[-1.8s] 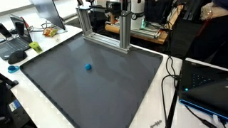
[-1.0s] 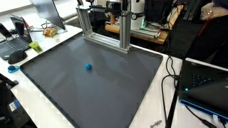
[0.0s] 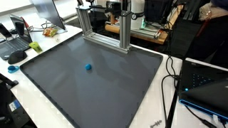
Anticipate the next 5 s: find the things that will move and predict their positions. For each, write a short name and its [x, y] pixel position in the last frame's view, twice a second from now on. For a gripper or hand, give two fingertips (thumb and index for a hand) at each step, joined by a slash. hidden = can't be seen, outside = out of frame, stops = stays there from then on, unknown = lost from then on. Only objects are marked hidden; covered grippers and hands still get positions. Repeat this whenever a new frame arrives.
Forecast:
human hand: outside outside [203, 0]/[198, 1] [199, 0]/[194, 2] [199, 0]/[193, 2] [199, 0]/[193, 2] [200, 0]/[194, 2] [201, 0]/[195, 2] [202, 0]/[197, 2] [205, 0]/[200, 1] [207, 0]/[203, 1]
gripper: outside outside outside [106, 3]/[117, 5] [107, 5]/[118, 7] [106, 5]/[117, 8] [106, 6]/[117, 8] [108, 8]/[115, 9] [108, 8]/[115, 9] [107, 7]/[116, 9] [109, 7]/[115, 9]

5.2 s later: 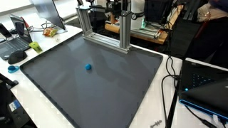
wooden roller: [112, 21] [111, 20] [109, 19] [101, 23] [93, 29] [91, 33] [90, 42] [88, 51] [87, 57] [86, 58] [86, 59]
human hand: outside outside [221, 1]/[216, 6] [226, 16]/[223, 27] [225, 19]/[224, 31] outside outside outside outside [222, 0]/[219, 3] [221, 0]/[218, 4]
gripper: [109, 7]/[115, 9] [108, 4]/[113, 6] [105, 2]/[111, 4] [97, 4]/[103, 5] [87, 13]/[92, 15] [86, 14]/[91, 16] [84, 25]/[88, 27] [84, 37]/[89, 40] [82, 42]/[87, 46] [81, 45]/[86, 48] [81, 46]/[86, 49]

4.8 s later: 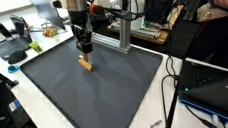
wooden roller: [85, 59] [87, 59] [88, 58] [85, 60] [85, 61] [88, 59] [92, 58] [90, 58] [86, 59] [84, 62] [84, 63]
human hand: [222, 0]/[219, 3] [220, 0]/[217, 4] [221, 1]/[219, 5] [221, 2]/[219, 8] [221, 2]/[220, 9] [222, 3]/[222, 12] [221, 2]/[221, 9] [223, 1]/[221, 5] [222, 2]/[221, 8] [222, 4]/[223, 12] [222, 5]/[223, 13]
gripper: [81, 45]/[86, 49] [82, 45]/[87, 48] [83, 45]/[88, 48] [80, 47]/[85, 50] [80, 48]/[85, 51] [82, 46]/[87, 49] [85, 46]/[90, 49] [84, 46]/[89, 49] [80, 47]/[85, 50] [79, 49]/[84, 52] [79, 51]/[84, 54]

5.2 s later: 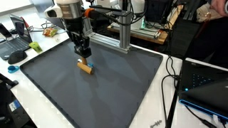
wooden roller: [85, 63] [87, 61] [88, 60] [91, 58] [94, 56] [94, 48] [94, 39] [94, 31] [94, 32] [90, 38] [88, 45]
human hand: [222, 4]/[223, 12] [221, 5]/[222, 14] [221, 5]/[222, 15] outside outside outside outside outside outside [218, 0]/[214, 3] [218, 1]/[214, 6]
gripper: [79, 50]/[85, 53] [81, 48]/[86, 51] [81, 48]/[87, 50] [82, 47]/[88, 49] [87, 46]/[92, 48] [77, 31]/[84, 33] [76, 11]/[86, 12] [85, 16]/[95, 14] [85, 17]/[95, 15] [83, 24]/[92, 22] [80, 40]/[87, 37]

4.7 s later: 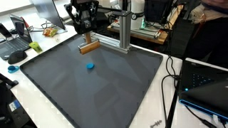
wooden roller: [89, 40] [88, 48] [88, 55] [87, 60] [86, 59] [85, 58] [87, 59] [90, 61] [91, 62] [88, 59] [86, 58]
human hand: [218, 0]/[214, 3] [218, 1]/[214, 7] [217, 2]/[215, 12] [218, 3]/[216, 15] [220, 4]/[219, 16] [223, 5]/[222, 16] [224, 6]/[224, 17] [222, 6]/[221, 17] [215, 2]/[213, 15] [215, 1]/[213, 13] [225, 3]/[223, 15]
gripper: [81, 29]/[89, 27] [79, 44]/[86, 41] [80, 49]/[86, 45] [83, 51]/[89, 47] [82, 51]/[88, 47] [80, 50]/[86, 47] [81, 51]/[87, 47] [86, 53]/[92, 49] [87, 54]/[93, 50] [82, 50]/[88, 47] [81, 50]/[88, 47]

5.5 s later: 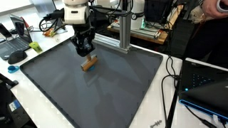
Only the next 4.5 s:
wooden roller: [88, 59] [90, 60] [86, 58] [87, 59] [94, 62] [94, 62] [93, 62] [91, 59] [88, 56] [87, 54]
human hand: [226, 5]/[224, 16] [215, 5]/[211, 16] [222, 4]/[219, 16] [227, 4]/[226, 14] [226, 6]/[225, 16] [220, 6]/[218, 17] [215, 7]/[212, 17] [216, 5]/[213, 14] [218, 3]/[214, 11] [219, 1]/[216, 8]
gripper: [84, 51]/[90, 47] [85, 52]/[91, 48] [81, 50]/[87, 47] [83, 51]/[89, 47] [90, 54]/[96, 50] [89, 54]/[94, 49] [88, 53]/[94, 49] [88, 53]/[94, 49] [85, 51]/[91, 47] [80, 45]/[87, 42]

